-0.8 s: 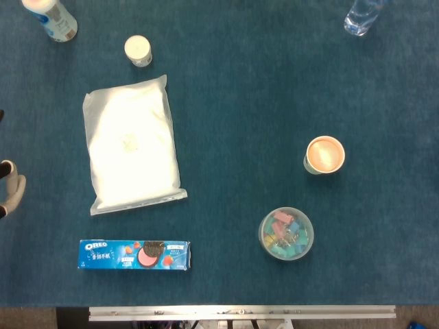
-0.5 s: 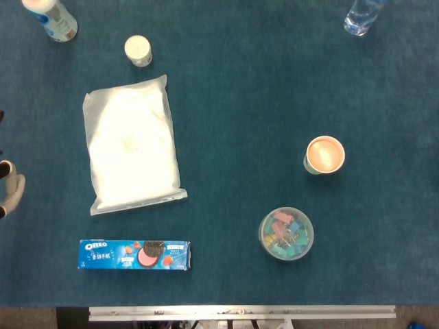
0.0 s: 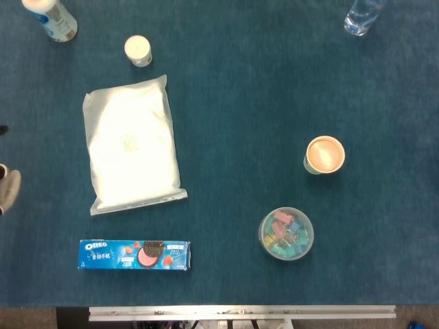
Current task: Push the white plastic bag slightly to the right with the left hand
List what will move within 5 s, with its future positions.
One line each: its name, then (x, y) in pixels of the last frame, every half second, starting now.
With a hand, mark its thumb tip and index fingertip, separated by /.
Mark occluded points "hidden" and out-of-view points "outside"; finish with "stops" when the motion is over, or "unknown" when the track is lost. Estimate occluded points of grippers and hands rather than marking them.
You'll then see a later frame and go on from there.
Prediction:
five-fingered robot hand: (16, 172)/(3, 192) (23, 182)/(7, 204) (29, 193)/(19, 199) (51, 201)/(40, 206) (79, 205)/(79, 193) (108, 207)/(116, 179) (133, 204)/(138, 159) (141, 212)/(140, 159) (144, 222)/(145, 169) (146, 224)/(148, 171) (142, 224)/(143, 170)

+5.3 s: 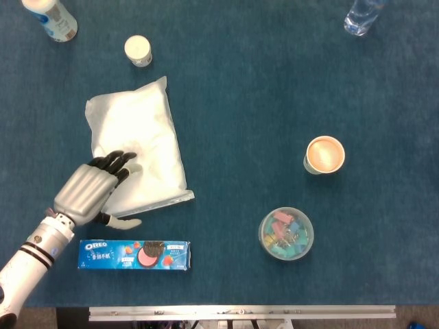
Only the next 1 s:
five-fingered robot hand: (141, 221)/(141, 168) (141, 219)/(143, 164) (89, 196)/(97, 149)

